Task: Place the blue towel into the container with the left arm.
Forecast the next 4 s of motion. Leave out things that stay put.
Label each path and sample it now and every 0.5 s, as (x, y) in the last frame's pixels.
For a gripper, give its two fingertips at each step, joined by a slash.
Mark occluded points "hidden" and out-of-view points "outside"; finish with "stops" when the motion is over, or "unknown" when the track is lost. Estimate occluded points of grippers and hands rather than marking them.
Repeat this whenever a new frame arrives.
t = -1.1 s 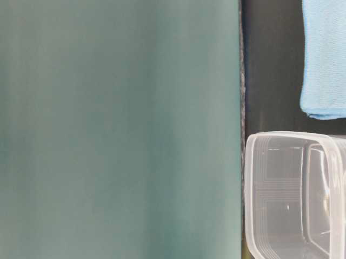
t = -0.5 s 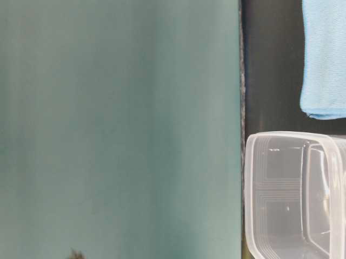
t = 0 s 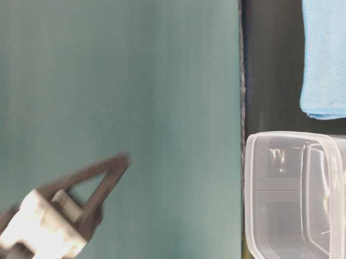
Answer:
blue towel: (325, 58) (325, 58) (285, 55) (245, 52) (221, 76) (224, 138) (227, 199) (275, 203) (312, 206)
black robot gripper: (125, 153)/(130, 158) (271, 44)/(275, 54) (241, 37)/(245, 45) (212, 30)/(214, 36) (196, 57)/(198, 61) (200, 132)/(202, 138) (203, 206)/(206, 213) (156, 204)/(158, 211) (119, 202)/(121, 209)

